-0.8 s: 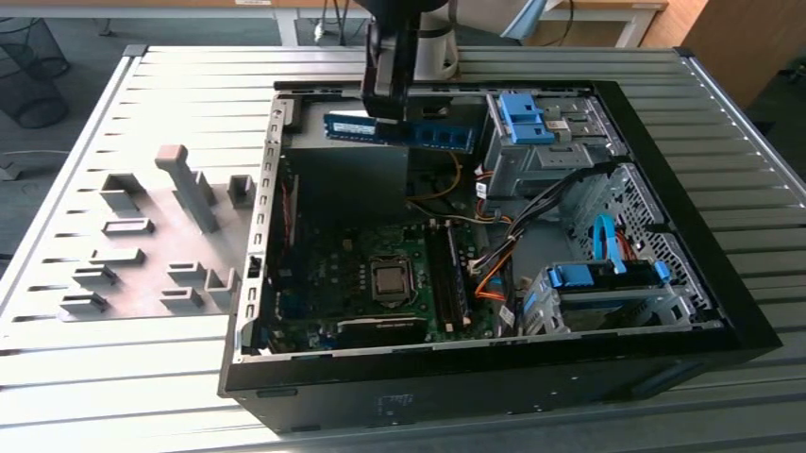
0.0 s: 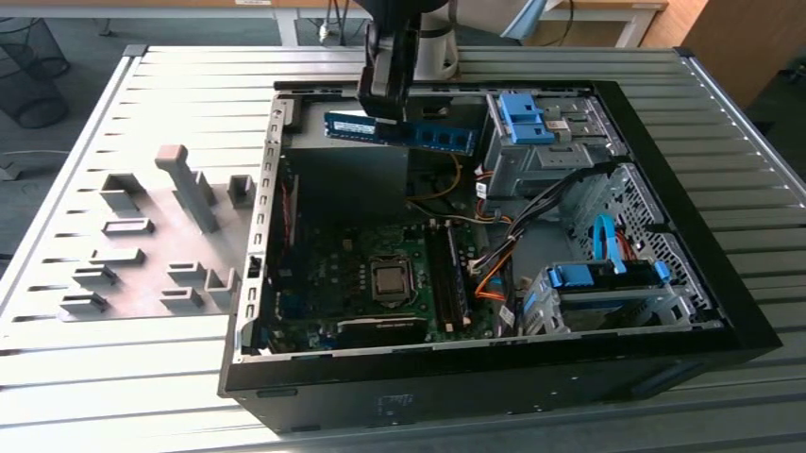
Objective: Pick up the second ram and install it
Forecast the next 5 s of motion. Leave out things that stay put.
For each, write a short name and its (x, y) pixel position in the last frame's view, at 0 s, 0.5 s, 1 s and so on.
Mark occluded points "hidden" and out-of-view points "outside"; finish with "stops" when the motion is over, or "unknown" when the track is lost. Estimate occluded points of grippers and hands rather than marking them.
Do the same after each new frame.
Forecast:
blue RAM stick: (399, 133) (400, 135) (401, 136) (401, 137) (402, 139) (402, 142) (403, 145) (403, 149) (403, 152) stops

